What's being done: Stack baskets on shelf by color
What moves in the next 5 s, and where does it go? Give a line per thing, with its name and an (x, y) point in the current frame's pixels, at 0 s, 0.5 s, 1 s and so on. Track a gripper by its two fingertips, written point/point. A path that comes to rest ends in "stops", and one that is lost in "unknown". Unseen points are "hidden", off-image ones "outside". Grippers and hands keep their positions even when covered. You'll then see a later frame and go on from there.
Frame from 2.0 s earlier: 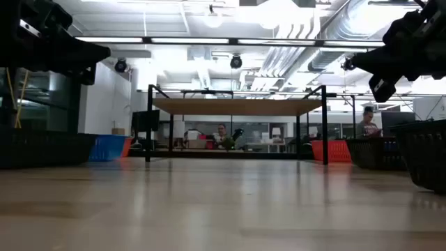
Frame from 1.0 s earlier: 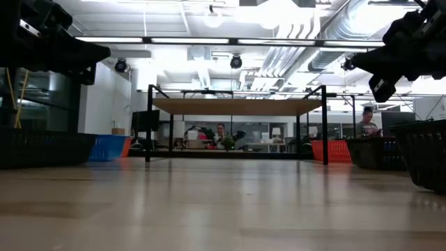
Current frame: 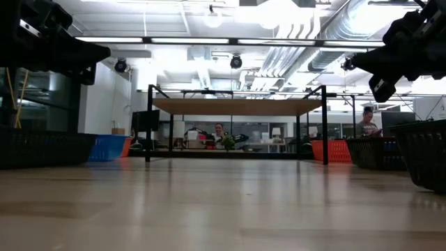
robot's right gripper: (352, 63)/(352, 63) (352, 63)/(352, 63) (352, 63)/(352, 63) (352, 63)/(352, 63) (352, 63)/(352, 63) (352, 63)/(352, 63) (351, 63)/(351, 63) (351, 25)/(351, 25) (342, 47)/(342, 47) (350, 99)/(360, 99) (360, 122)/(375, 120)

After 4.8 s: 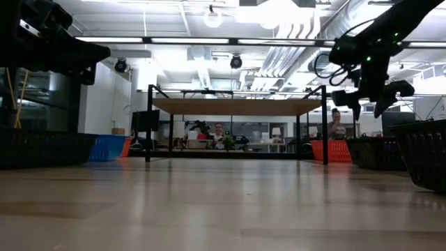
robot's right gripper: (357, 119)/(374, 117) (358, 133)/(372, 131) (355, 138)/(369, 138) (363, 133)/(377, 133) (368, 138)/(382, 137) (369, 142)/(383, 140) (362, 144)/(376, 142) (358, 143)/(372, 142) (360, 142)/(371, 142) (366, 144)/(370, 144) (367, 140)/(368, 140)

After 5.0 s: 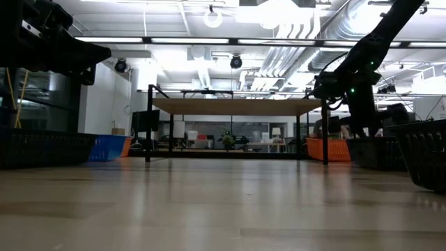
red plastic basket: (331, 150) (337, 151) (337, 151) (337, 151) (337, 151) (337, 151) (335, 151) (336, 151) (337, 140) (322, 101) (306, 62)
black plastic basket: (384, 153) (387, 153) (387, 153) (387, 153) (387, 153) (387, 154) (388, 154) (394, 154) stops
blue plastic basket: hidden hidden hidden hidden (390, 142) (392, 138) (389, 141) hidden (386, 151) stops
robot's right gripper: (367, 140)/(368, 140) (370, 125)/(370, 125) (361, 134)/(365, 134) (356, 135)/(374, 136) (360, 136)/(378, 137) (356, 146)/(373, 147) (358, 144)/(371, 145) (362, 142)/(362, 142) (363, 126)/(363, 126) (361, 76)/(361, 76) (320, 41)/(320, 41)

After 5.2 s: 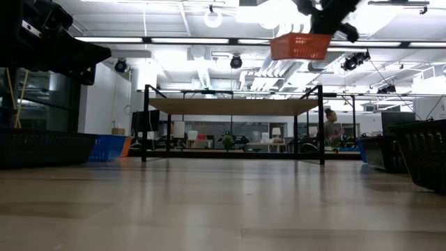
red plastic basket: (300, 47) (286, 71) (283, 84) (286, 86) (289, 88) stops
robot's left gripper: (108, 53)/(108, 53) (108, 53)/(108, 53) (108, 53)/(108, 53) (108, 53)/(108, 53) (108, 53)/(108, 53) (108, 53)/(108, 53) (108, 53)/(108, 53) (108, 53)/(108, 53) (109, 53)/(109, 53) (111, 51)/(111, 51) (116, 38)/(115, 35)
robot's right gripper: (305, 45)/(305, 45) (293, 67)/(293, 67) (293, 78)/(293, 78) (297, 82)/(298, 82) (296, 82)/(302, 83) (288, 47)/(295, 50) (334, 55)/(334, 56) (312, 108)/(312, 108) (315, 110)/(315, 110) (311, 113)/(311, 113) (295, 70)/(295, 70)

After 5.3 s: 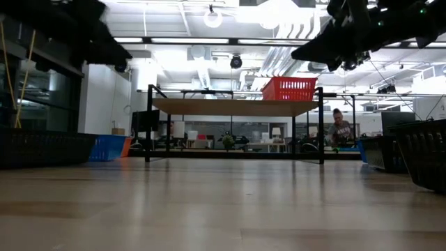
red plastic basket: (111, 147) (111, 147) (111, 147) (111, 147) (113, 144) (117, 137) (121, 132) (113, 140) (108, 146) stops
robot's left gripper: (126, 65)/(131, 60) (115, 102)/(127, 103) (115, 128)/(127, 129) (117, 137)/(128, 138) (122, 137)/(123, 138) (124, 123)/(124, 123) (125, 111)/(125, 111) (125, 123)/(125, 123) (125, 129)/(125, 129) (116, 128)/(123, 129) (114, 138)/(123, 140)

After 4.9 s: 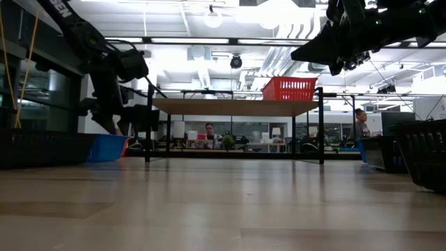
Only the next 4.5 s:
red plastic basket: (108, 146) (108, 146) (110, 146) (114, 121) (132, 84) (164, 30) (185, 31) (218, 54) (222, 54) (226, 54)
robot's left gripper: (115, 135)/(125, 137) (114, 139)/(121, 140) (118, 137)/(118, 138) (124, 106)/(124, 106) (138, 66)/(138, 66) (164, 12)/(164, 12) (187, 19)/(187, 19) (216, 50)/(216, 50) (221, 49)/(221, 49) (223, 48)/(223, 48)
robot's right gripper: (291, 55)/(291, 55) (291, 55)/(291, 55) (291, 55)/(291, 55) (291, 55)/(291, 55) (291, 55)/(291, 55) (288, 41)/(288, 41) (278, 1)/(278, 4) (247, 5)/(258, 15) (244, 34)/(257, 39) (244, 45)/(252, 49)

